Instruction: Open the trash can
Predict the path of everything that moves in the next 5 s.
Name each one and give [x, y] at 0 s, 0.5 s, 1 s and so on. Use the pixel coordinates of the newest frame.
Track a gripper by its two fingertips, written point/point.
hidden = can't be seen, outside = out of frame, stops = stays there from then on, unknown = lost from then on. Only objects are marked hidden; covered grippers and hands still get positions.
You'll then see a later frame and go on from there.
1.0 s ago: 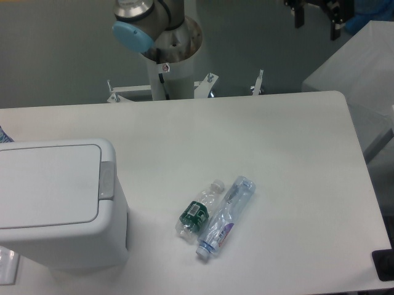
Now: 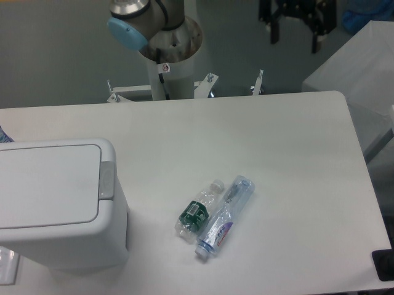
white trash can lid: [48, 186] [48, 186] [48, 186] [48, 186] [48, 186] [48, 186] [48, 186] [48, 186] [12, 161] hidden hidden
gripper: [317, 49]/[279, 41] [288, 66]/[245, 60] [248, 98]/[200, 96] [195, 140]/[146, 141] [171, 171]/[122, 172] [166, 178]/[118, 179] [162, 181]/[114, 183] [160, 186]/[112, 187] [159, 187]/[111, 188] [159, 188]/[111, 189] [214, 175]/[161, 176]

